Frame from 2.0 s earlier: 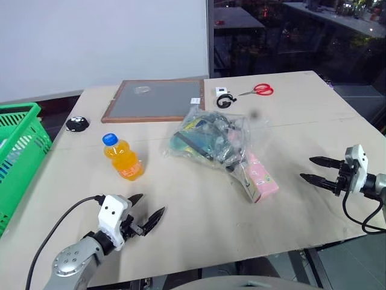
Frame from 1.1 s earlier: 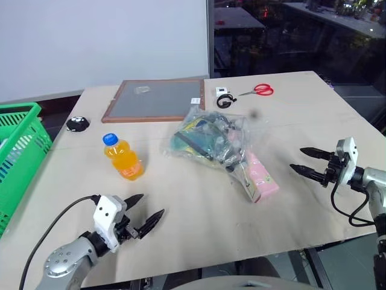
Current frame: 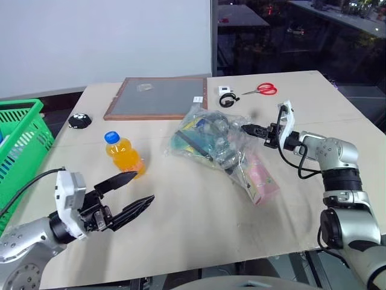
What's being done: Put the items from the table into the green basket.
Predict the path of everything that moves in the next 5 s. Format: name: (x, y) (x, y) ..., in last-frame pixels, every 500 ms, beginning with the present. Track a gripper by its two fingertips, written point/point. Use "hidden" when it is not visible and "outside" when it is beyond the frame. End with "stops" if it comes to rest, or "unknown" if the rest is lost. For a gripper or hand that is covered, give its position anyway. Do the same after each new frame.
clear plastic bag of goods: (212, 140) (240, 111) (284, 106) (311, 118) (334, 130) (327, 129) (338, 132) (345, 134) (345, 135) (346, 135) (343, 133)
long pink box: (245, 166) (261, 161) (274, 151) (278, 146) (282, 143) (274, 140) (282, 144) (289, 142) (291, 142) (276, 146) (268, 149)
orange drink bottle: (125, 156) (126, 155) (124, 157) (121, 159) (119, 162) (110, 167) (118, 160) (123, 158) stops
left gripper: (138, 172)/(155, 195) (145, 159)/(162, 184) (153, 154)/(168, 178) (160, 151)/(174, 176) (166, 150)/(180, 175) (165, 152)/(179, 178) (152, 158)/(168, 181) (151, 163)/(169, 186) (152, 161)/(170, 185) (164, 140)/(183, 150) (161, 159)/(179, 176)
right gripper: (242, 126)/(241, 127) (265, 60)/(264, 63) (312, 66)/(311, 69) (346, 99)/(345, 102) (364, 129)/(364, 131) (349, 110)/(356, 117) (292, 126)/(275, 137) (296, 133)/(283, 147) (298, 136)/(291, 144) (269, 114)/(265, 117) (273, 131)/(262, 140)

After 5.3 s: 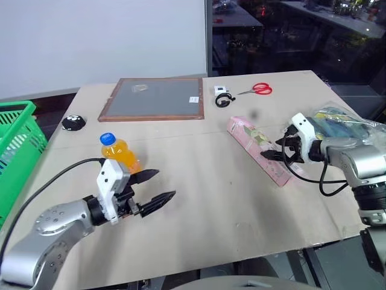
clear plastic bag of goods: (341, 132) (346, 133) (348, 133) (349, 134) (348, 134) (343, 132) (342, 131) (345, 130) (352, 133) (362, 138) (366, 140)
long pink box: (262, 150) (248, 129) (227, 102) (213, 96) (206, 96) (191, 79) (155, 24) hidden hidden hidden (5, 112)
orange drink bottle: (121, 157) (123, 156) (125, 155) (125, 155) (125, 155) (122, 156) (121, 156) (121, 156) (128, 152) (137, 148) (141, 146)
left gripper: (160, 171)/(176, 192) (170, 148)/(187, 165) (185, 121)/(203, 131) (197, 105)/(213, 109) (198, 100)/(215, 101) (188, 83)/(204, 82) (148, 20)/(166, 17) outside outside outside (0, 121)/(5, 126)
right gripper: (275, 142)/(260, 153) (263, 134)/(250, 144) (247, 117)/(236, 126) (242, 120)/(232, 130) (250, 130)/(241, 146) (274, 122)/(263, 139) (278, 105)/(272, 127) (263, 96)/(264, 120) (253, 97)/(257, 122) (247, 99)/(253, 125) (249, 101)/(253, 126)

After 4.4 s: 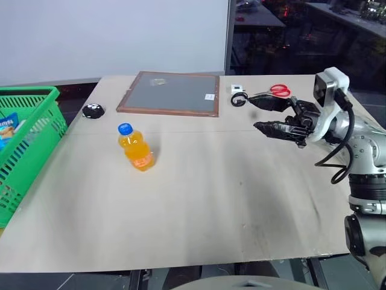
clear plastic bag of goods: (361, 137) (365, 139) (368, 141) (362, 140) (354, 137) stops
long pink box: hidden hidden (10, 118) (15, 129) (12, 131) stops
orange drink bottle: (136, 148) (140, 147) (142, 146) (138, 148) (133, 151) (135, 147) (147, 140) (157, 138) (160, 138) stops
left gripper: outside outside (2, 113)/(10, 115) (41, 122)/(57, 123) (108, 153)/(126, 160) (123, 146)/(143, 151) (125, 147)/(145, 148) (132, 147)/(149, 148) (141, 141)/(157, 145) (144, 141)/(164, 145) (113, 129)/(129, 132)
right gripper: (247, 99)/(253, 124) (248, 101)/(253, 126) (249, 102)/(253, 127) (253, 105)/(255, 130) (255, 114)/(256, 140) (250, 119)/(251, 145) (250, 120)/(251, 147) (251, 121)/(251, 148) stops

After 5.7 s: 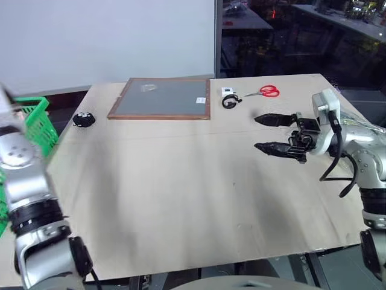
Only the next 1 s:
left gripper: (0, 85)/(2, 86) outside (106, 123)/(133, 125)

